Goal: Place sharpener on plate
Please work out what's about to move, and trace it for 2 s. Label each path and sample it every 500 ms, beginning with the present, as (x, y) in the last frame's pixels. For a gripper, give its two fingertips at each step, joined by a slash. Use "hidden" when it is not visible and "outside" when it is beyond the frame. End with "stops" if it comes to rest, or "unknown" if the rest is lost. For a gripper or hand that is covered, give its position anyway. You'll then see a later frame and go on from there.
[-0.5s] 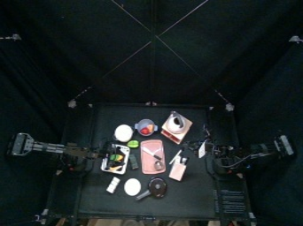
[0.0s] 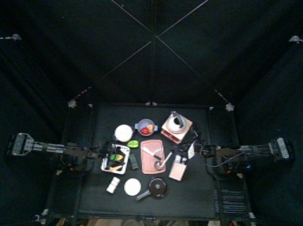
white sharpening rod: (167, 158) (159, 157) (151, 159) (150, 160) (149, 160)
right gripper: (173, 151)/(171, 149) (164, 151)/(162, 149) (156, 151)/(153, 151) (154, 152)/(152, 151) (153, 152)/(151, 151)

